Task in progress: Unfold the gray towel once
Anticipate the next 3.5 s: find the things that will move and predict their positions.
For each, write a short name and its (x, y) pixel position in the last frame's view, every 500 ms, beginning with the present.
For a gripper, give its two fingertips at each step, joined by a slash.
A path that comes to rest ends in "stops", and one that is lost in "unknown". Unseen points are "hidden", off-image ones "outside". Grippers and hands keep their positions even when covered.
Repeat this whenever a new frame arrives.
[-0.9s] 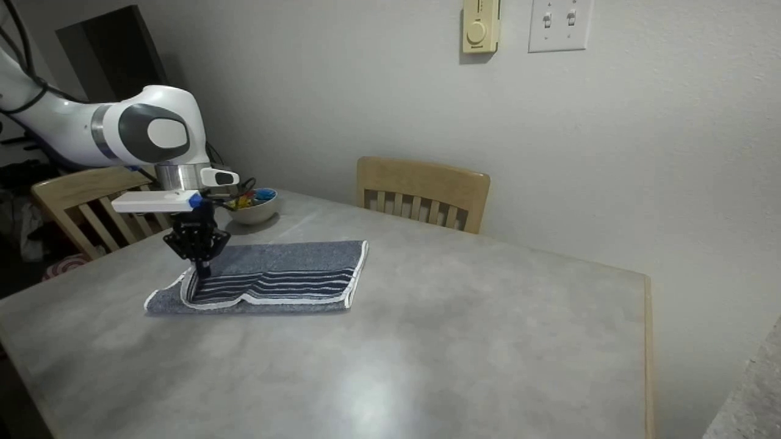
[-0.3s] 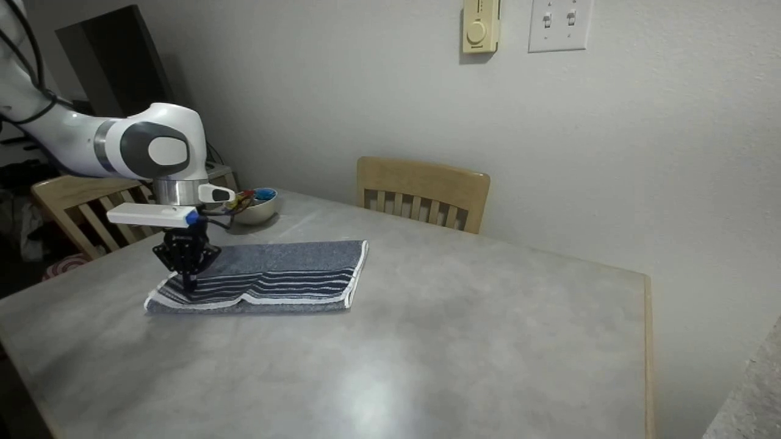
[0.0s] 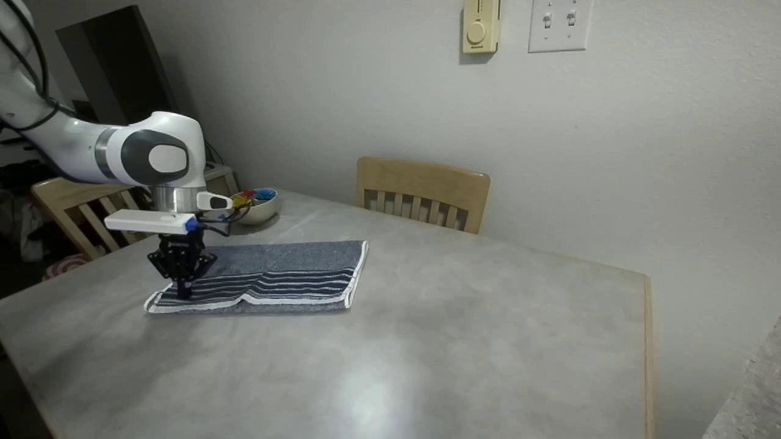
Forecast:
gripper: (186, 296)/(185, 296) (185, 296)/(185, 296) (177, 289)/(174, 289) (173, 260)/(173, 260) (180, 233)/(180, 233) (178, 218)/(177, 218) (173, 227)/(158, 232) (171, 247)/(147, 251)

